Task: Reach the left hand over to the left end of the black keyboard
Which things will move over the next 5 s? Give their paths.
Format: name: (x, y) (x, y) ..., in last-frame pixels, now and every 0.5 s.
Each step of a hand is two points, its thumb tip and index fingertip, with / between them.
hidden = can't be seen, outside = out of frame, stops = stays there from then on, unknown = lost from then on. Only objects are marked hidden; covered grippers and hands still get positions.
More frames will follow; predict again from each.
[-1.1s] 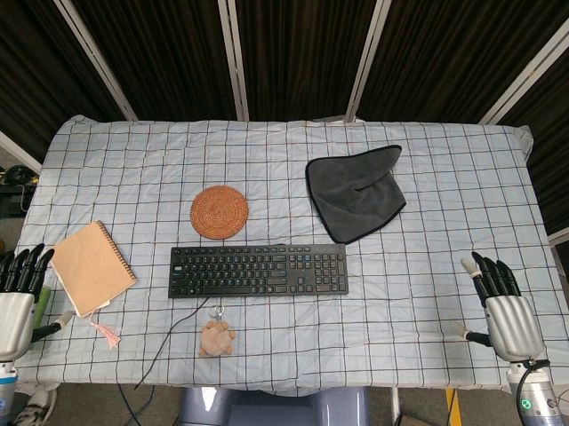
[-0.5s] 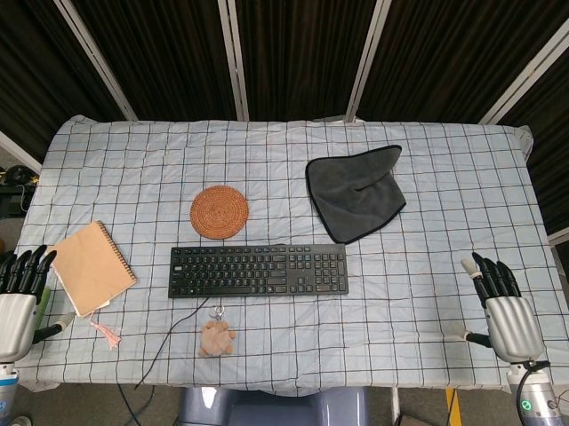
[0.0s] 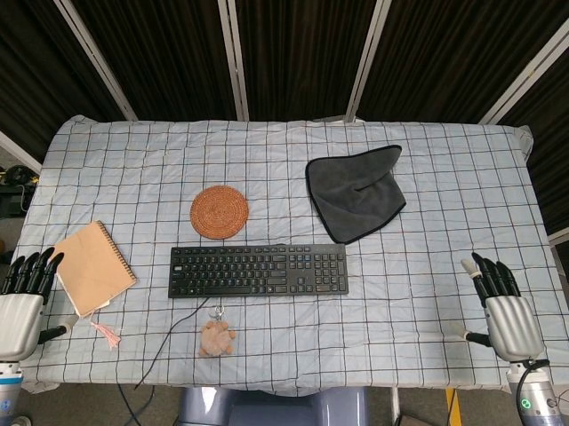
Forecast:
left robot hand: (76, 317)/(63, 253) (77, 314)/(66, 253) (83, 297)/(82, 250) (118, 295)/(132, 257) (151, 295)/(170, 264) (164, 296)/(180, 267) (168, 297)/(180, 269) (169, 296)/(181, 268) (172, 298)/(185, 269) (172, 290)/(184, 260) (139, 298)/(144, 247)

